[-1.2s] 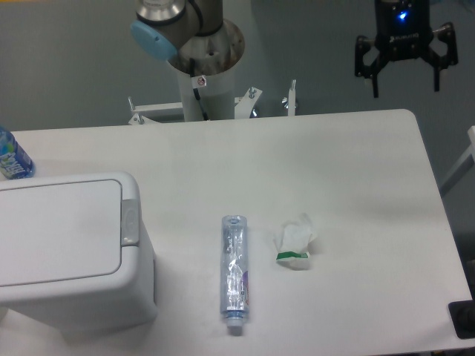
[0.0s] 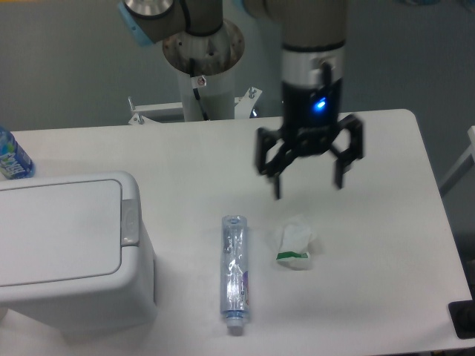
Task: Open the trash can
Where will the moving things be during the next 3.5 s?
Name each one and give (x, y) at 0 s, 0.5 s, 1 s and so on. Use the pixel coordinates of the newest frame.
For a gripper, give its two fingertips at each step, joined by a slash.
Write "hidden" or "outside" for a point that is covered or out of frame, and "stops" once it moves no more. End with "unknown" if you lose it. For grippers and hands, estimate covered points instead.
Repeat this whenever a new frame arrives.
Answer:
white trash can lid: (58, 232) (58, 232) (58, 232) (58, 232) (58, 232) (38, 223) (4, 230) (3, 237)
gripper: (337, 184)/(280, 195) (251, 231)/(192, 234) (206, 244)/(146, 241) (197, 242)/(139, 239) (191, 244)/(133, 240) (191, 244)/(133, 240) (192, 244)/(134, 241) (248, 223)/(185, 226)

